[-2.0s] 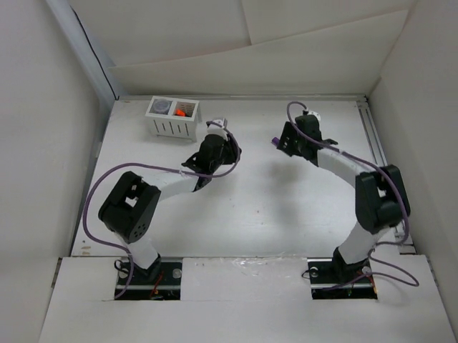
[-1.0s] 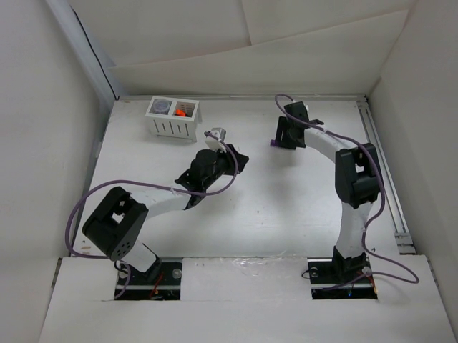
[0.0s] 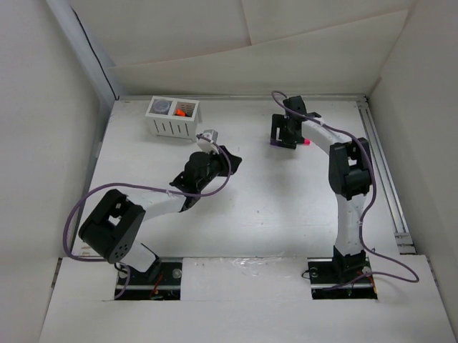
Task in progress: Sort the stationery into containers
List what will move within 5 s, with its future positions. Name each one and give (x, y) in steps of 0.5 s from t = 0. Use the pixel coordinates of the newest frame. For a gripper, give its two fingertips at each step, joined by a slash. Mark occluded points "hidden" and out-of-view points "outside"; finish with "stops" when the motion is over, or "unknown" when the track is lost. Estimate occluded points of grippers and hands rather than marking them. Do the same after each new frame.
robot's left gripper: (235, 158)/(241, 158) (230, 153)/(236, 153) (229, 155)/(237, 155) (256, 143)/(269, 143) (269, 142)/(283, 143) (268, 140)/(279, 141) (265, 145)/(271, 146) (245, 136)/(252, 137) (186, 94)/(193, 92) (181, 95)/(188, 93) (166, 88)/(173, 86)
robot's right gripper: (274, 141)/(291, 143) (272, 145)/(288, 146) (261, 155)/(277, 157) (311, 138)/(313, 139) (305, 146)/(314, 150) (304, 144)/(313, 148) (303, 144)/(314, 148) (300, 145)/(311, 149) (297, 147)/(308, 150) (287, 152)/(297, 155) (283, 154)/(293, 156)

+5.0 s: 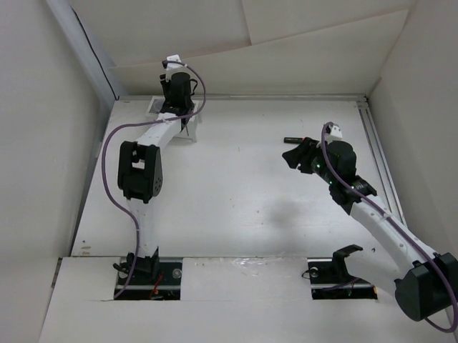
robot's left gripper: (166, 88)/(173, 86) (171, 89)/(178, 88) (177, 93)/(183, 92) (176, 101)/(183, 99) (176, 104)/(192, 101) (225, 105)/(237, 105) (258, 125)/(273, 132) (275, 133)/(289, 145) (282, 134)/(295, 148) (292, 144)/(300, 158) (260, 141)/(272, 151)
robot's right gripper: (283, 154)/(293, 156) (282, 154)/(293, 156) (282, 154)/(292, 155) (282, 153)/(293, 154) (282, 153)/(293, 154) (296, 151)/(297, 151) (301, 147)/(309, 149) (303, 145)/(316, 149) (303, 146)/(316, 150) (314, 144)/(321, 147) (324, 127)/(335, 134)

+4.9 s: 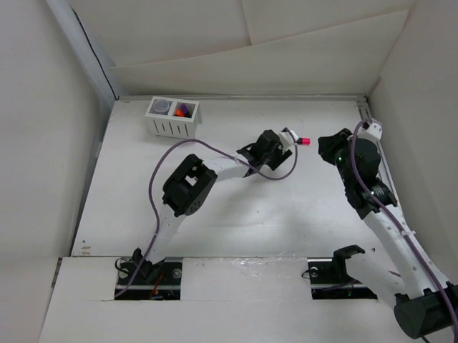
pink-capped black highlighter: (297, 141) (297, 141) (297, 141) (297, 141) (289, 143) (285, 144) (284, 145) (281, 145) (280, 144) (266, 139) (252, 138)
robot's left gripper: (269, 147)/(279, 159) (260, 143)/(274, 149) (257, 153)/(270, 158) (258, 152)/(271, 158) (249, 148)/(261, 153) (244, 152)/(256, 156) (240, 153)/(253, 156) (235, 155)/(249, 159) (234, 159)/(248, 163) (241, 162)/(253, 164) (245, 162)/(254, 163)
robot's right gripper: (321, 137)/(324, 139) (311, 146)/(323, 153) (304, 141)/(316, 148) (302, 137)/(312, 143) (295, 138)/(300, 141) (284, 141)/(294, 146) (282, 141)/(291, 145) (279, 142)/(288, 146) (280, 145)/(285, 147) (268, 130)/(274, 132) (248, 139)/(253, 140)

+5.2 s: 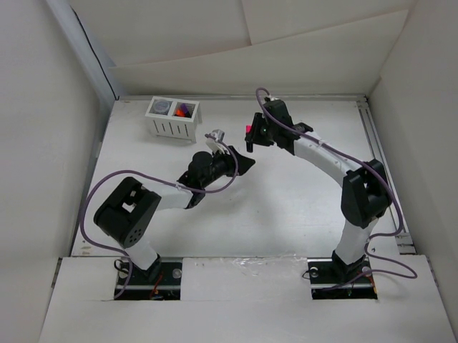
pink-capped black highlighter: (249, 139) (248, 141) (246, 143) (247, 141) (234, 138) (208, 125) (185, 106) (178, 104) (175, 106) (177, 110) (181, 112)
robot's left gripper: (246, 159)/(254, 160) (247, 154)/(253, 153) (247, 153)/(253, 153) (246, 153)/(249, 152) (229, 148)/(232, 147) (208, 139)/(211, 139) (190, 118)/(193, 116) (176, 111)/(180, 110) (173, 113)/(177, 112) (175, 119)/(178, 118) (178, 117)/(181, 115)
robot's right gripper: (247, 139)/(252, 140) (245, 141)/(250, 142) (244, 142)/(249, 143) (244, 143)/(249, 144) (240, 139)/(255, 142) (254, 149)/(269, 151) (254, 161)/(270, 161) (251, 167)/(266, 166) stops

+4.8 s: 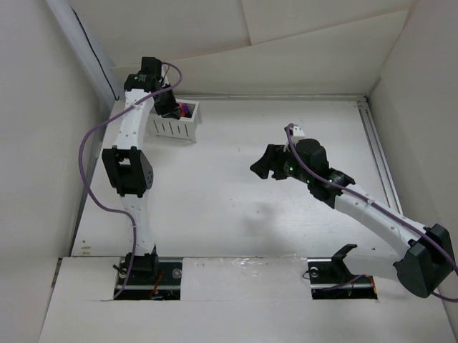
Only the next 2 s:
robot's left gripper: (177, 117)/(180, 116) (178, 113)/(186, 109) (165, 94)/(182, 87) (152, 150)/(177, 143) (160, 161)/(183, 160)

